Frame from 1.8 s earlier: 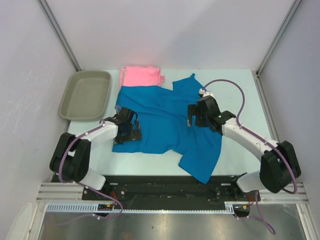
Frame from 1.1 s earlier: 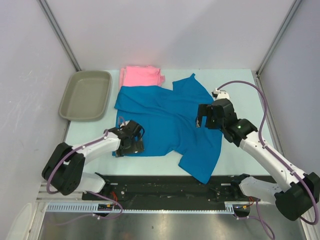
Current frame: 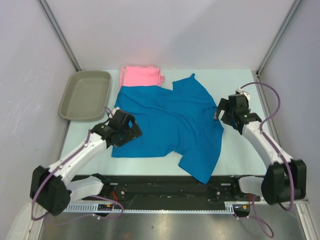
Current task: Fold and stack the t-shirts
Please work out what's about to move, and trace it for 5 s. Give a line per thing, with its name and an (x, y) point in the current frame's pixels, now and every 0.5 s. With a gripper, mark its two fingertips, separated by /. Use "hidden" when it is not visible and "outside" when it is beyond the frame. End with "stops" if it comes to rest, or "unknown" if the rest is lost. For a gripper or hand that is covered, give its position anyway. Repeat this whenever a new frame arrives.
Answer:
robot's left gripper: (125, 142)/(140, 134) (131, 136)/(146, 130) (130, 135)/(145, 129) (127, 134)/(142, 127) (126, 134)/(141, 127) (125, 134)/(140, 127) (127, 134)/(142, 127) (127, 134)/(142, 127) (127, 136)/(141, 129) (126, 137)/(141, 130) (122, 139)/(137, 132)
robot's right gripper: (216, 116)/(232, 122) (202, 95)/(215, 101) (187, 83)/(196, 89) (187, 80)/(197, 88) (194, 78)/(204, 86) (202, 79)/(214, 86) (200, 87)/(208, 91) (203, 90)/(203, 90) (212, 90)/(212, 90) (212, 86)/(225, 92) (201, 106)/(218, 110)

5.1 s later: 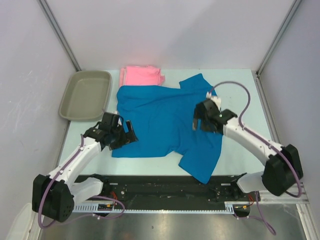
robot's left gripper: (122, 146)/(137, 140) (125, 155)/(139, 148) (127, 156)/(141, 149) (126, 154)/(140, 147) (126, 154)/(140, 147) (126, 154)/(140, 147) (125, 154)/(139, 147) (122, 149)/(137, 142) stops
robot's right gripper: (197, 127)/(215, 129) (198, 168)/(213, 172) (198, 182)/(212, 185) (200, 183)/(208, 185) (203, 177)/(211, 180) (205, 179)/(209, 180) (206, 179)/(206, 179) (204, 173)/(204, 173) (211, 166)/(211, 166) (205, 163)/(213, 165) (204, 164)/(210, 166)

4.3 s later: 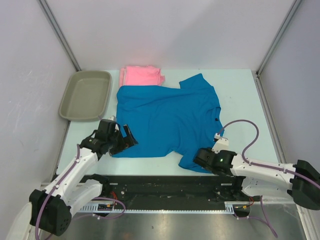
blue t-shirt: (171, 122) (171, 122) (171, 122) (171, 122) (171, 122) (171, 122) (171, 122) (171, 122) (171, 120) (170, 117) (170, 115)
robot's left gripper: (122, 150)/(137, 143) (123, 149)/(137, 142) (123, 150)/(137, 143) (123, 150)/(138, 143) (121, 149)/(136, 142) (115, 152)/(128, 143) (108, 161)/(120, 152) (111, 157)/(117, 153) (114, 149)/(114, 149) (115, 134)/(115, 134) (114, 132)/(114, 132)
robot's right gripper: (206, 164)/(213, 166) (205, 164)/(212, 166) (201, 169)/(206, 171) (203, 173)/(207, 174) (205, 175)/(205, 175) (203, 171)/(203, 171) (203, 169)/(203, 169) (205, 168)/(205, 168) (209, 165)/(209, 165) (215, 144)/(215, 144) (215, 128)/(215, 128)

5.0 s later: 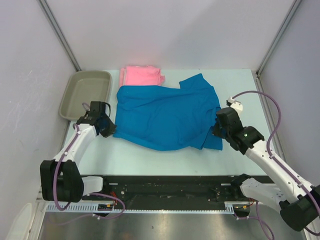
blue t-shirt: (170, 115) (170, 111) stops
robot's left gripper: (114, 132)/(114, 132) (111, 124)/(111, 124) (109, 123)/(109, 123) (110, 122)/(110, 122) (110, 124)/(110, 124) (111, 125)/(111, 125) (113, 123)/(113, 123) (114, 121)/(114, 121) (114, 122)/(114, 122) (109, 124)/(118, 117) (113, 115)/(123, 109)
robot's right gripper: (215, 128)/(215, 128) (214, 117)/(214, 117) (214, 112)/(214, 112) (222, 113)/(222, 113) (226, 114)/(226, 114) (223, 117)/(223, 117) (215, 114)/(215, 114) (207, 102)/(207, 102) (195, 99)/(195, 99) (194, 97)/(210, 100) (190, 123)/(207, 123)

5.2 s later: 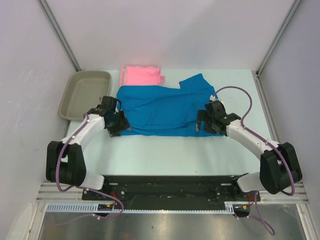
blue t-shirt: (170, 109) (170, 109) (170, 109) (170, 109) (170, 109) (170, 109) (170, 110) (171, 113) (171, 122) (171, 129) (171, 134)
robot's left gripper: (120, 135)/(130, 129) (119, 139)/(129, 134) (118, 139)/(126, 134) (115, 138)/(124, 132) (119, 134)/(122, 133) (121, 133)/(121, 133) (120, 133)/(120, 133) (117, 138)/(117, 138) (115, 145)/(115, 145) (116, 151)/(116, 151) (112, 160)/(119, 154)
robot's right gripper: (198, 129)/(215, 131) (208, 128)/(224, 133) (210, 127)/(226, 132) (209, 126)/(224, 131) (210, 127)/(222, 131) (214, 129)/(219, 131) (220, 131)/(220, 131) (226, 134)/(226, 134) (225, 145)/(225, 145) (223, 154)/(223, 154) (218, 156)/(229, 163)

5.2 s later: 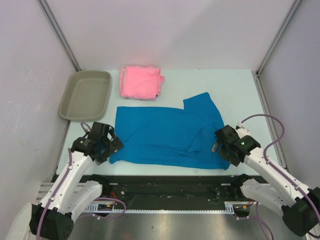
robot's left gripper: (106, 158)/(121, 147) (116, 139)/(131, 130) (118, 138)/(133, 129) (119, 138)/(133, 130) (119, 139)/(133, 130) (119, 140)/(133, 131) (119, 141)/(133, 132) (119, 141)/(133, 132) (118, 141)/(133, 132) (124, 136)/(139, 129) (117, 126)/(132, 119)
robot's right gripper: (215, 151)/(230, 160) (197, 139)/(208, 144) (192, 141)/(201, 144) (194, 145)/(202, 147) (197, 146)/(200, 147) (199, 147)/(203, 148) (198, 148)/(199, 148) (196, 143)/(196, 143) (180, 134)/(196, 137) (207, 123)/(223, 130) (201, 105)/(214, 113)

